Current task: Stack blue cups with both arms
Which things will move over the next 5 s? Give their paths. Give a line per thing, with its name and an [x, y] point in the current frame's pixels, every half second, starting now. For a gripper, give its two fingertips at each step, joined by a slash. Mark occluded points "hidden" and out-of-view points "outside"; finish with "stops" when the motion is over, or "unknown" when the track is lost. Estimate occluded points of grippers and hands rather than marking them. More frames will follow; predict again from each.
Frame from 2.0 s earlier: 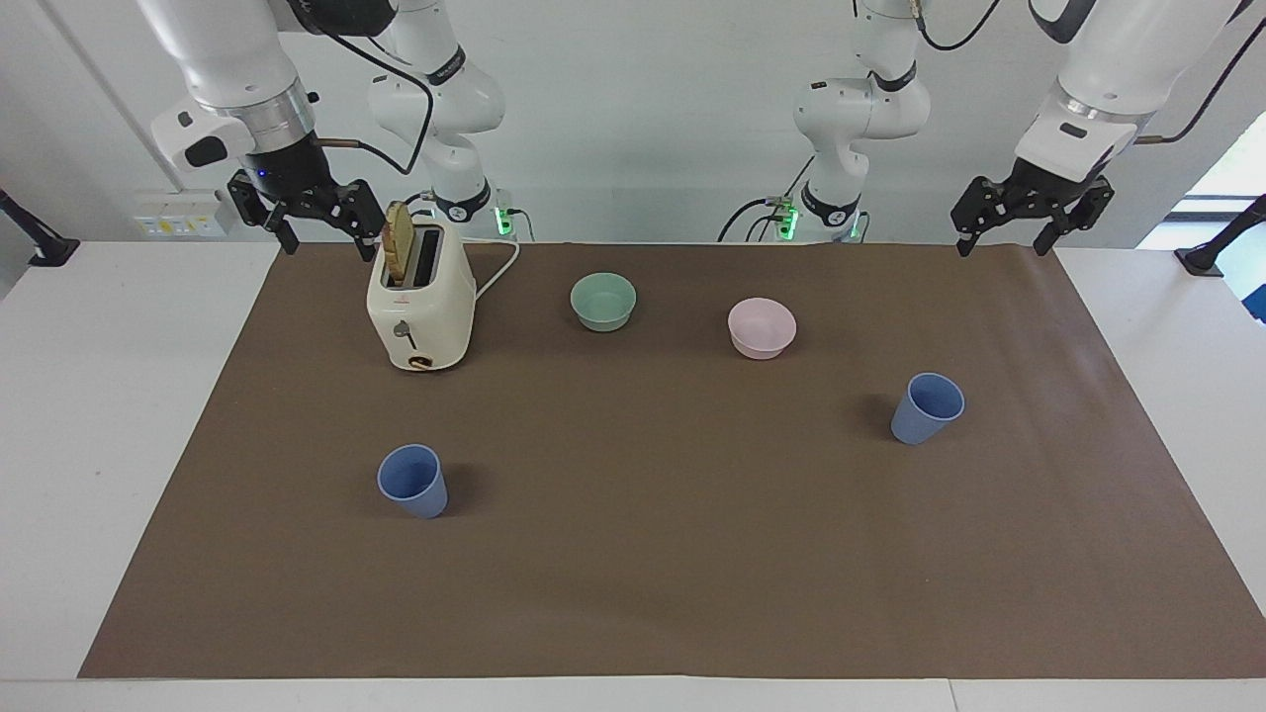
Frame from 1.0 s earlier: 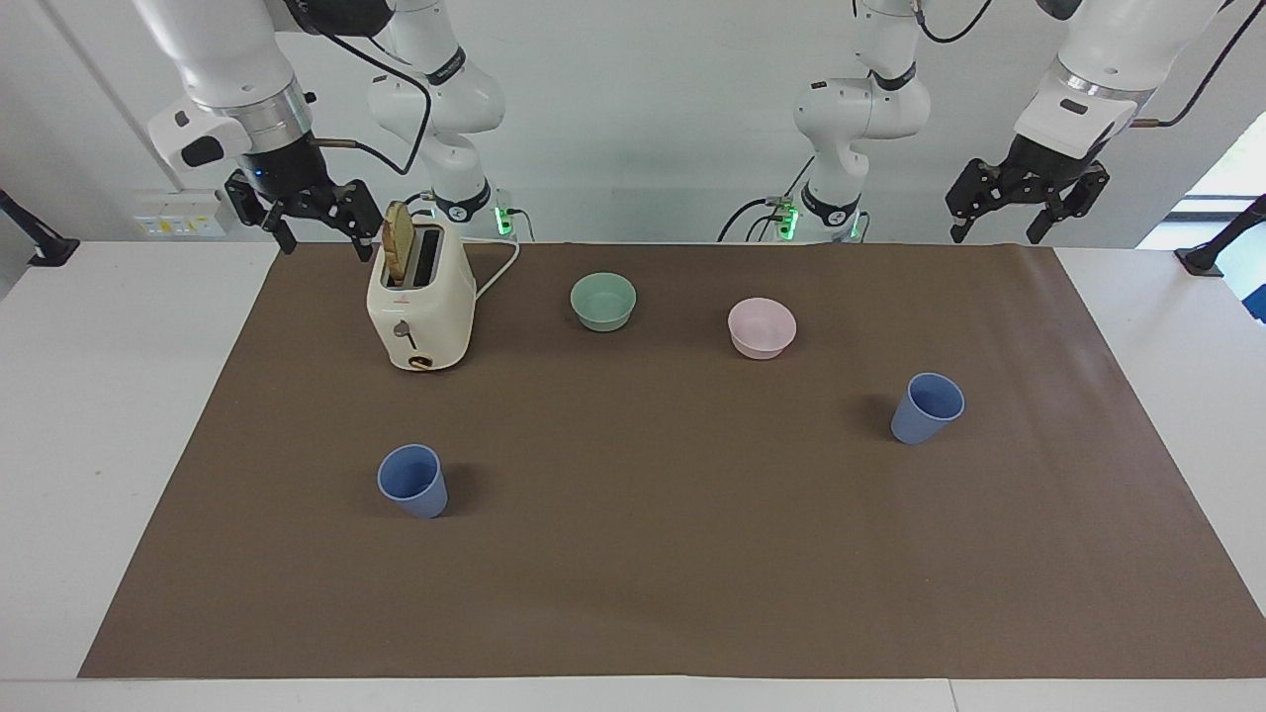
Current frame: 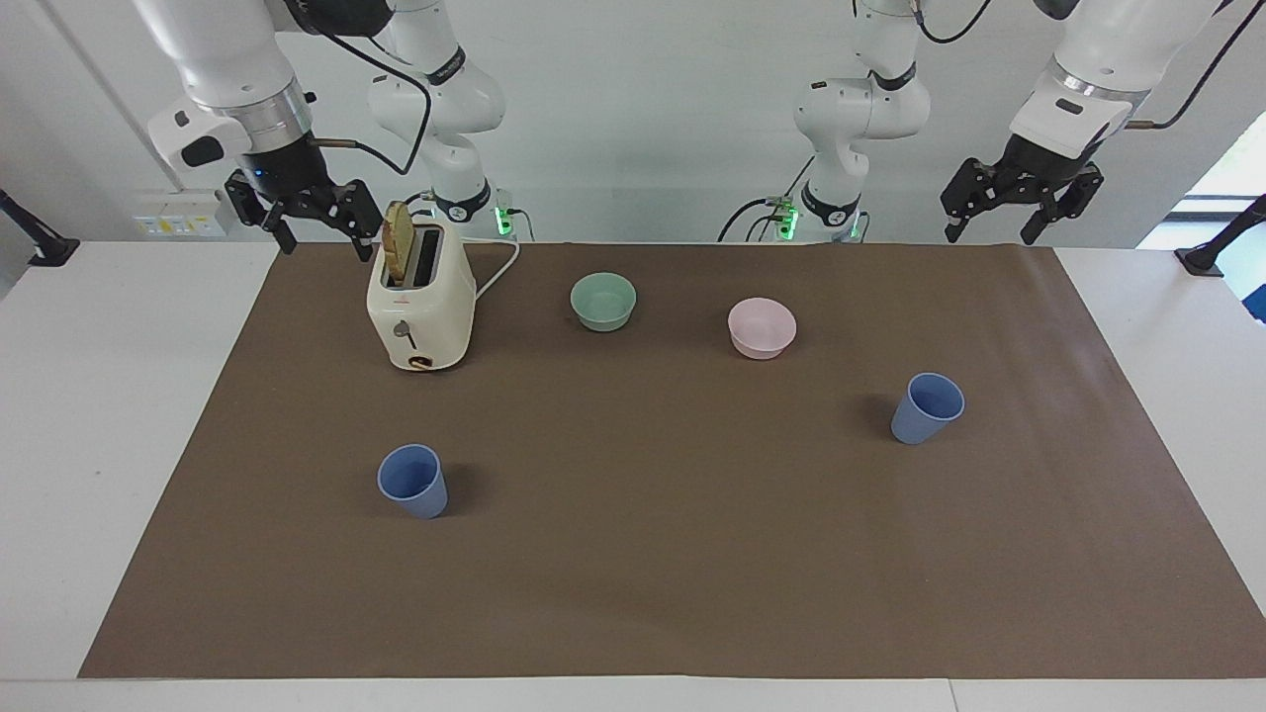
blue cup: [926, 407] [926, 407] [926, 407] [926, 407] [926, 407] [926, 407] [926, 407] [929, 411] [910, 395] [793, 379] [727, 388]
robot's left gripper: [955, 237]/[1025, 238] [956, 238]/[1026, 239] [956, 243]/[1025, 244] [966, 297]/[1030, 294] [967, 361]/[1024, 354] [938, 394]/[989, 388] [933, 404]/[968, 402] [953, 409]/[955, 409] [954, 388]/[956, 387] [811, 370]/[813, 370] [733, 382]/[735, 382]
robot's right gripper: [292, 249]/[363, 256] [292, 249]/[363, 256] [292, 249]/[363, 256] [292, 249]/[363, 256] [291, 249]/[362, 256] [292, 249]/[363, 256] [294, 249]/[365, 256] [299, 249]/[371, 256] [299, 249]/[370, 256] [295, 250]/[366, 256] [283, 298]/[354, 304]

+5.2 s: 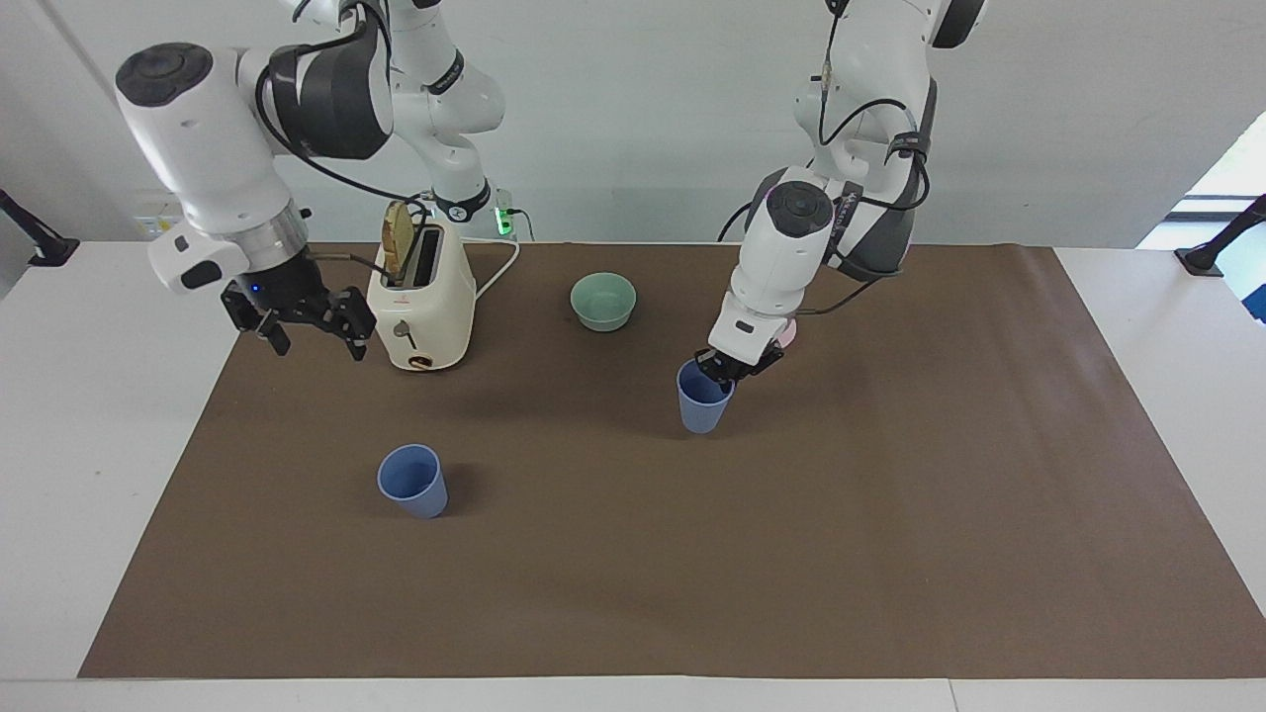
blue cup: [704, 396] [704, 398] [702, 416] stops
blue cup: [413, 481] [413, 481] [413, 481] [413, 481] [418, 470] [446, 443] [579, 390] [666, 376] [709, 382] [712, 391] [709, 399]
robot's left gripper: [724, 391]/[726, 390] [721, 405]/[724, 404] [720, 412]/[722, 411] [706, 414]/[737, 409] [761, 395]/[815, 382] [856, 357]/[915, 348] [902, 325]/[967, 322] [967, 292]/[1037, 289] [997, 286]/[1066, 286] [961, 281]/[1027, 281] [987, 252]/[1058, 252]
robot's right gripper: [287, 355]/[357, 360] [307, 440]/[376, 443] [334, 465]/[397, 467] [361, 468]/[402, 470] [380, 471]/[383, 471] [414, 431]/[418, 431] [559, 371]/[563, 371] [654, 364]/[657, 364] [681, 365]/[684, 365] [684, 382]/[687, 382] [680, 388]/[683, 388]

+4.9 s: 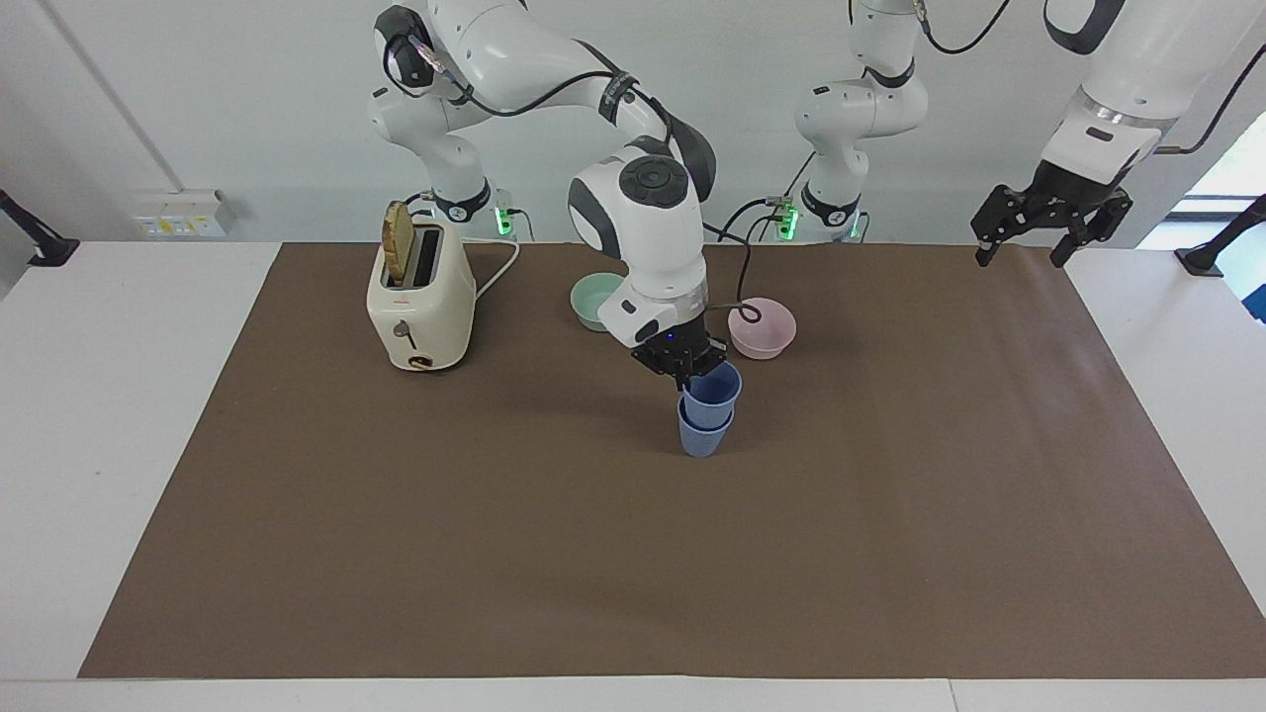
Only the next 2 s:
robot's right gripper: [682, 387]/[685, 387] [677, 388]/[684, 388] [633, 367]/[688, 370] [482, 305]/[551, 306] [378, 230]/[451, 233]

